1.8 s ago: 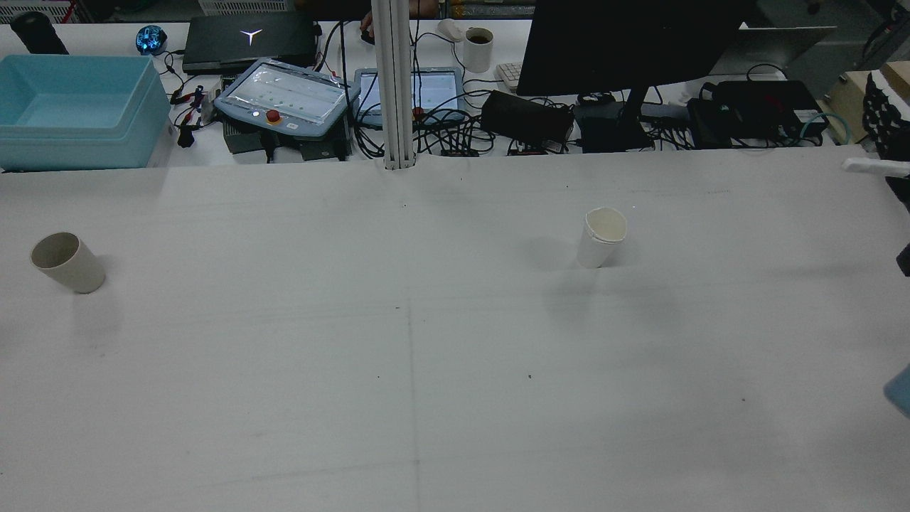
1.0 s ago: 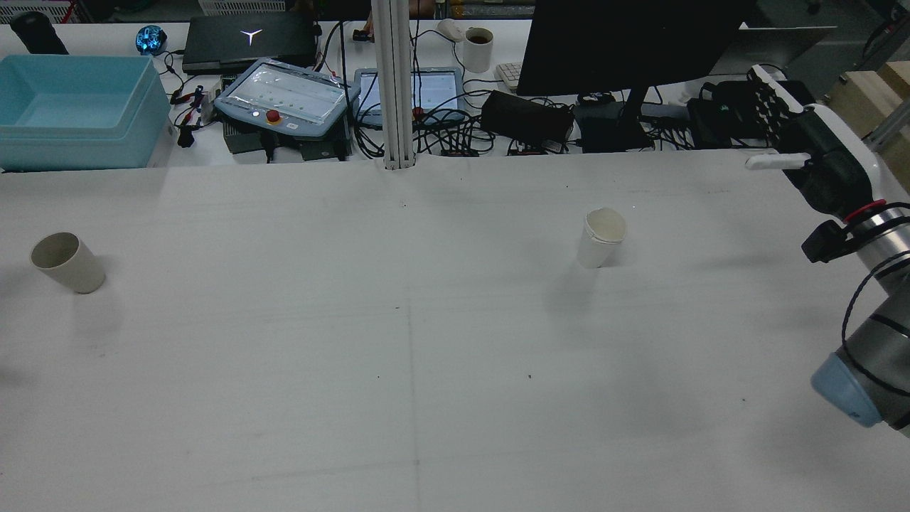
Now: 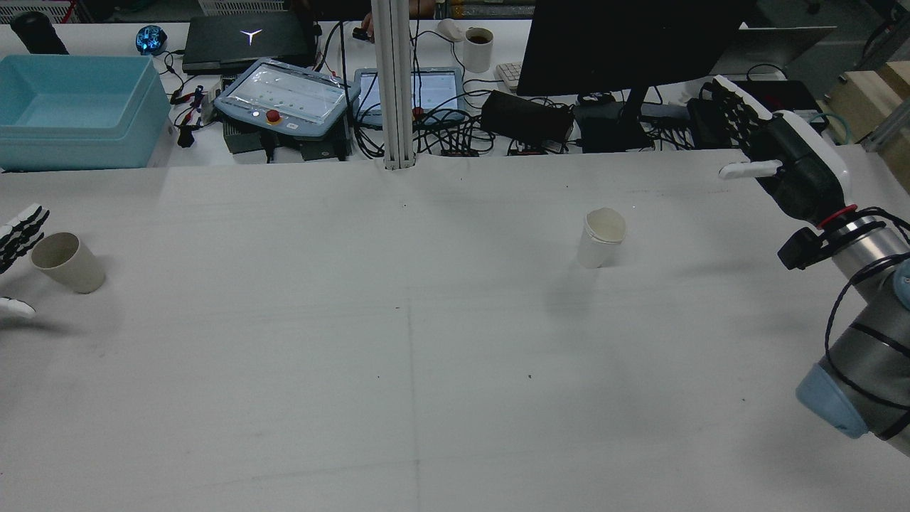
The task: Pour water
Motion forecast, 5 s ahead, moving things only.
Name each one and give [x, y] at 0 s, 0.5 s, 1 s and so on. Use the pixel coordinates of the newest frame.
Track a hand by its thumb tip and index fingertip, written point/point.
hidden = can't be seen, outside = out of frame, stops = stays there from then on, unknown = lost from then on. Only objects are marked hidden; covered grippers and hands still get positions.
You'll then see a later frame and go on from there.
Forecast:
beige cup: [68, 263] [68, 263] [68, 263] [66, 263] [62, 263] [58, 259] [55, 253] [50, 255] stops
left robot hand: [36, 313]/[41, 205] [58, 301]/[63, 202] [69, 297]/[74, 202] [75, 288]/[77, 206] [77, 283]/[84, 216] [76, 278]/[88, 228] [73, 272]/[85, 234] [67, 273]/[80, 235] stops
right robot hand: [719, 172]/[712, 77] [714, 177]/[705, 84] [711, 180]/[702, 87] [710, 182]/[702, 88] [708, 184]/[699, 90] [700, 189]/[690, 98] [678, 207]/[666, 122] [655, 231]/[647, 156] [632, 242]/[637, 171] [611, 251]/[621, 179] [596, 262]/[605, 189]

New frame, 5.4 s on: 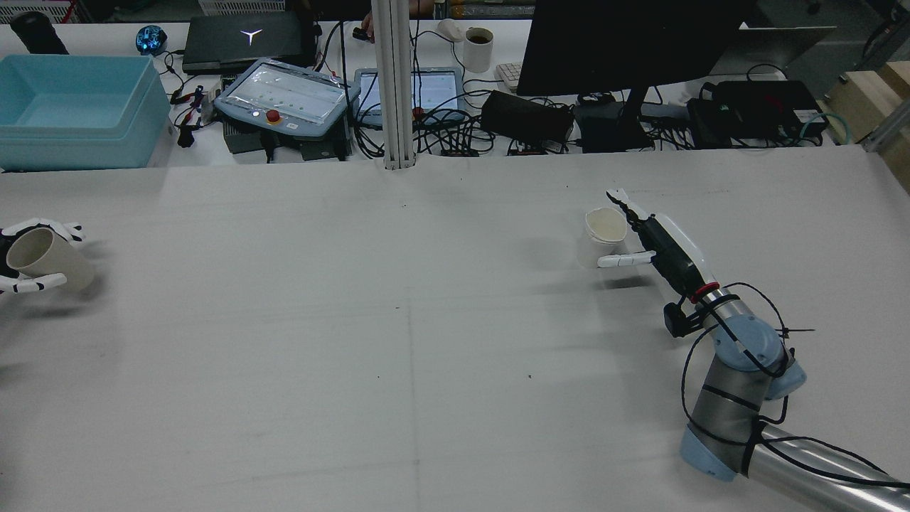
beige cup: [50, 259] [50, 259] [49, 259] [48, 260] [48, 260] [47, 261] [46, 262] [91, 261] [151, 260] [210, 259] [253, 268]
white paper cup: [601, 238] [601, 240] [600, 247] [604, 250] [612, 252] [613, 252] [614, 255] [606, 242] [595, 224] [584, 206] [558, 179]
left robot hand: [67, 279]/[81, 239] [66, 279]/[81, 239] [65, 280]/[81, 239] [65, 280]/[81, 239] [65, 280]/[81, 239] [63, 281]/[80, 239] [63, 282]/[79, 239] [107, 282]/[122, 241] [165, 282]/[181, 244] [223, 283]/[239, 247] [267, 294]/[282, 255]
right robot hand: [597, 262]/[607, 191] [592, 258]/[597, 210] [584, 257]/[589, 224] [588, 260]/[593, 225] [598, 268]/[602, 205] [596, 265]/[598, 213] [591, 261]/[597, 229] [582, 247]/[590, 217] [572, 230]/[582, 197] [561, 213]/[573, 176] [529, 193]/[543, 147]

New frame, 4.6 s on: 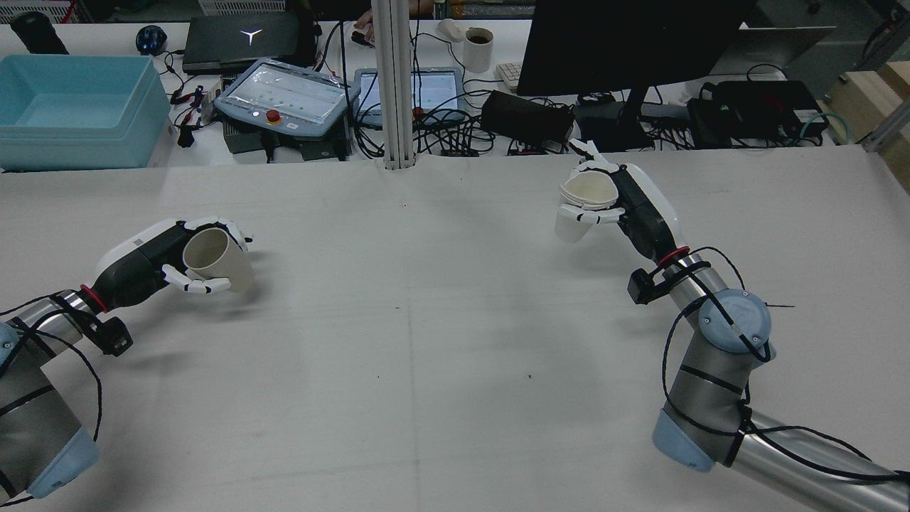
beige cup: [218, 259] [258, 270] [286, 271] [311, 272] [331, 287] [353, 299] [346, 288] [268, 263] [147, 254] [80, 268] [47, 285]
white paper cup: [583, 203] [555, 176] [505, 178] [456, 186] [457, 185] [462, 190] [481, 195] [547, 184] [628, 192] [687, 221] [731, 245]
left robot hand: [230, 283]/[246, 247] [272, 296]/[287, 256] [299, 298]/[317, 259] [322, 299]/[342, 263] [341, 316]/[364, 278] [362, 329]/[385, 292] [354, 317]/[380, 279] [278, 292]/[303, 253] [160, 281]/[181, 241] [95, 292]/[112, 252] [63, 308]/[79, 264]
right robot hand: [560, 210]/[572, 174] [525, 190]/[540, 144] [475, 199]/[490, 139] [430, 214]/[442, 141] [443, 216]/[439, 149] [454, 223]/[443, 154] [474, 228]/[462, 157] [523, 209]/[533, 147] [599, 205]/[618, 158] [641, 221]/[650, 182] [654, 236]/[657, 198]

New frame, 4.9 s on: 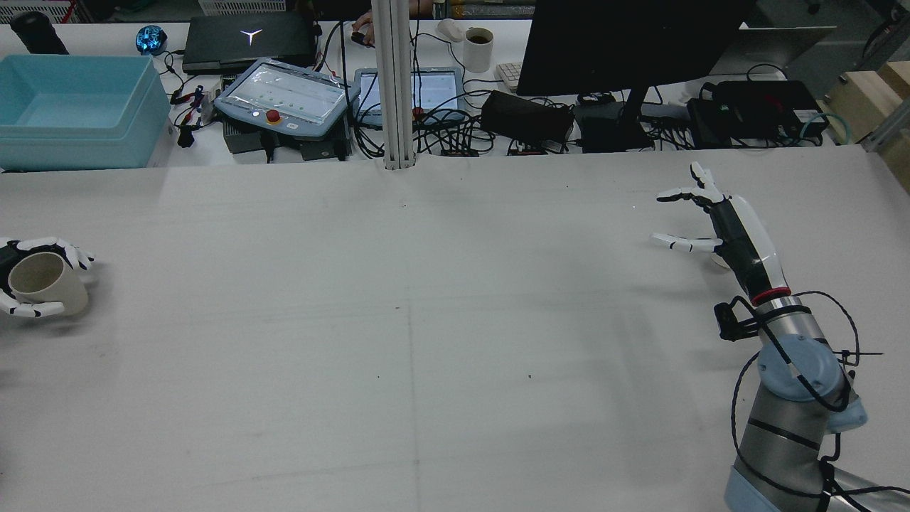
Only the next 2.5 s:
left robot hand: [64, 307]/[80, 266] [59, 313]/[79, 253] [54, 319]/[77, 240] [51, 323]/[77, 232] outside outside
right robot hand: [654, 236]/[657, 198] [652, 238]/[656, 197] [651, 239]/[656, 197] [650, 239]/[656, 194] [650, 234]/[657, 187] [650, 229]/[658, 179]

